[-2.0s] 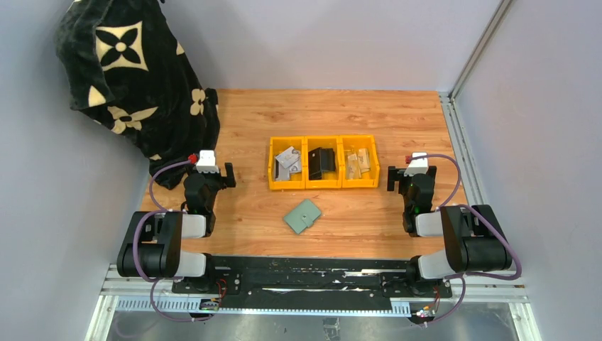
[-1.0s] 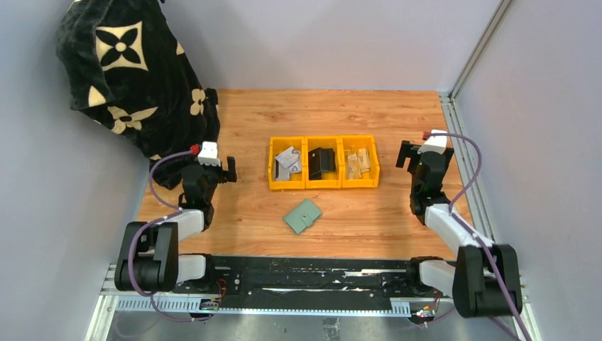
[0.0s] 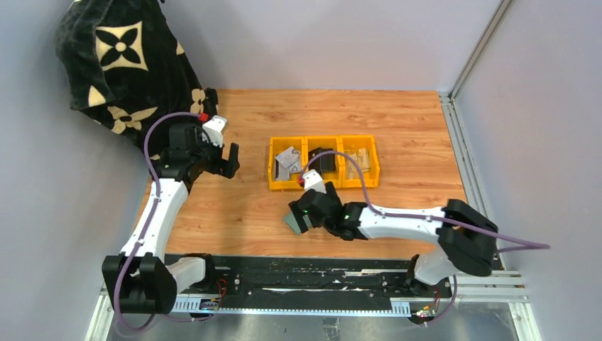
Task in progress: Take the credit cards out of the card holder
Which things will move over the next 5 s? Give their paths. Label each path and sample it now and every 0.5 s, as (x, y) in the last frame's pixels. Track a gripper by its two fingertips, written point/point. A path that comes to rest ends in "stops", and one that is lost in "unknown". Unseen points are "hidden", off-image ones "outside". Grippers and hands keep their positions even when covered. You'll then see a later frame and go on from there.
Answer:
robot's left gripper: (214, 155)/(238, 164) (215, 160)/(239, 170) (217, 158)/(240, 168) (218, 160)/(241, 171) (218, 162)/(241, 173) (219, 161)/(242, 171) (223, 163)/(245, 173) stops
robot's right gripper: (301, 216)/(325, 203) (292, 224)/(314, 209) (305, 225)/(327, 212) (298, 218)/(316, 208) (304, 215)/(315, 210) (307, 214)/(309, 213) (302, 210)/(302, 210) (298, 207)/(318, 200) (311, 206)/(324, 204) (309, 209)/(324, 208) (311, 208)/(316, 208)

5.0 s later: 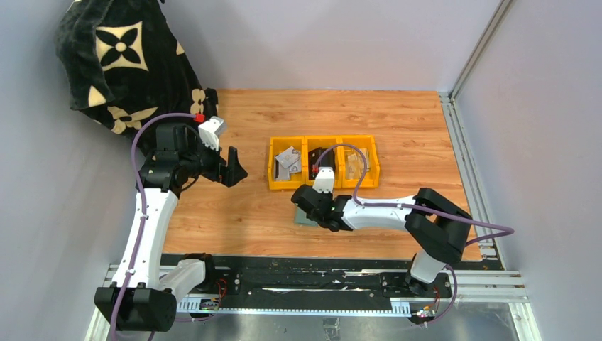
green card holder: (309, 214) (303, 213) (278, 175) (257, 161) (249, 164) (244, 162) stops
robot's left gripper: (225, 163)/(246, 173) (225, 161)/(247, 171) (241, 167)/(257, 175) (252, 172)/(258, 177) (252, 173)/(253, 174) (246, 169)/(248, 170) stops
robot's right gripper: (311, 208)/(316, 208) (312, 211)/(312, 211) (285, 174)/(285, 174) (262, 161)/(262, 161) (259, 165)/(273, 158) (248, 165)/(266, 158) (247, 161)/(257, 158) (254, 159)/(254, 159) (274, 155)/(274, 155) (278, 152)/(303, 143) (263, 169)/(281, 159)

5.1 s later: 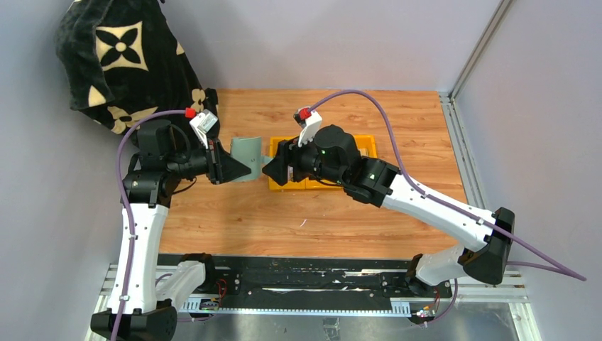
green card holder: (246, 158) (246, 158) (246, 158) (246, 160) (246, 160) (246, 158) (245, 158) (251, 173) (260, 194) (255, 191) (256, 184)
robot's left gripper: (249, 168)/(250, 169) (249, 167)/(251, 169) (249, 168)/(251, 169) (249, 168)/(251, 170) (249, 168)/(251, 169) (249, 166)/(251, 167) (249, 167)/(250, 169) (243, 162)/(254, 176) (243, 173)/(255, 189) (241, 178)/(254, 197) (241, 175)/(247, 182)
robot's right gripper: (264, 168)/(281, 160) (269, 165)/(277, 161) (269, 163)/(275, 161) (265, 158)/(271, 156) (268, 159)/(275, 156) (267, 161)/(274, 158) (270, 157)/(273, 156) (277, 158)/(277, 158) (270, 167)/(270, 167) (252, 163)/(252, 163) (248, 163)/(248, 163)

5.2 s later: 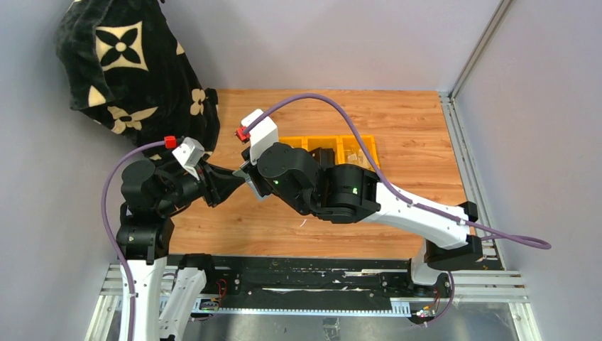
robot's left gripper: (240, 172)/(245, 178) (244, 174)/(248, 180) (250, 185)/(250, 185) (251, 180)/(251, 180) (251, 173)/(251, 173) stops
robot's right gripper: (248, 163)/(248, 163) (247, 168)/(247, 168) (242, 176)/(247, 171) (290, 193)/(306, 168) (286, 213)/(296, 187) (274, 198)/(283, 176) (260, 186)/(267, 164) (264, 196)/(267, 181) (272, 207)/(274, 197) (270, 190)/(272, 185) (261, 185)/(265, 174)

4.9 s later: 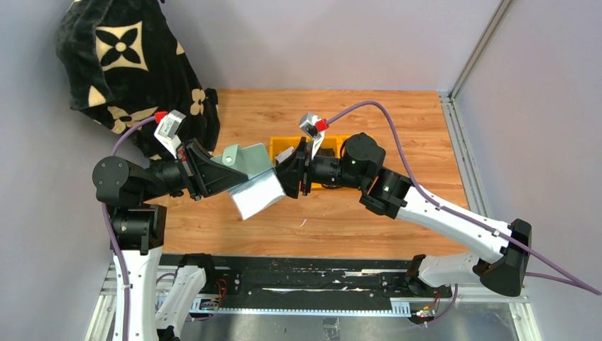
green card holder: (251, 181) (250, 182) (249, 180) (249, 181) (253, 185) (255, 180) (251, 177) (252, 177) (257, 174) (254, 169) (249, 156)
robot's left gripper: (248, 175)/(248, 175) (248, 177)/(248, 177) (248, 178)/(248, 178) (248, 178)/(248, 178) (248, 177)/(248, 180) (241, 170)/(248, 191) (243, 176)/(248, 188) (247, 179)/(247, 180) (249, 170)/(249, 170) (248, 169)/(248, 169) (250, 174)/(251, 178)
robot's right gripper: (262, 184)/(266, 175) (258, 188)/(262, 174) (260, 189)/(268, 168) (257, 190)/(268, 162) (258, 183)/(258, 183) (267, 170)/(267, 170) (256, 171)/(256, 171) (253, 191)/(257, 179) (273, 210)/(274, 197) (269, 193)/(269, 191) (260, 179)/(261, 177)

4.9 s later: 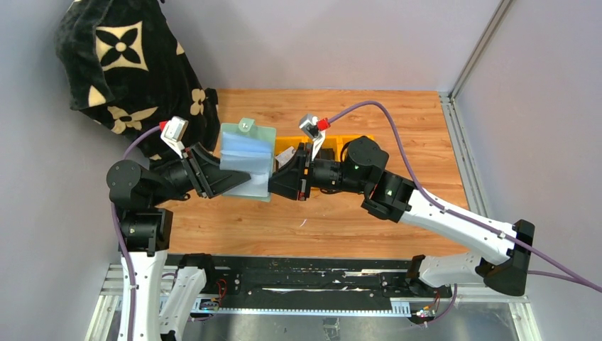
green card holder: (246, 161) (251, 151) (249, 156) (247, 165) (244, 172) (242, 180) (245, 178) (247, 187) stops
robot's left gripper: (249, 170)/(250, 173) (244, 178)/(249, 195) (236, 175)/(243, 185) (228, 164)/(238, 174) (228, 160)/(241, 172) (233, 161)/(238, 167) (240, 163)/(241, 163) (243, 175)/(244, 175) (244, 177)/(244, 178) (244, 175)/(246, 181) (246, 190)/(246, 191)
robot's right gripper: (260, 184)/(261, 182) (265, 171)/(266, 170) (263, 177)/(264, 176) (263, 186)/(264, 185) (259, 194)/(260, 193) (259, 202)/(259, 201) (254, 199)/(255, 191) (253, 185)/(256, 175) (253, 176)/(254, 169) (251, 174)/(251, 174) (249, 177)/(249, 176)

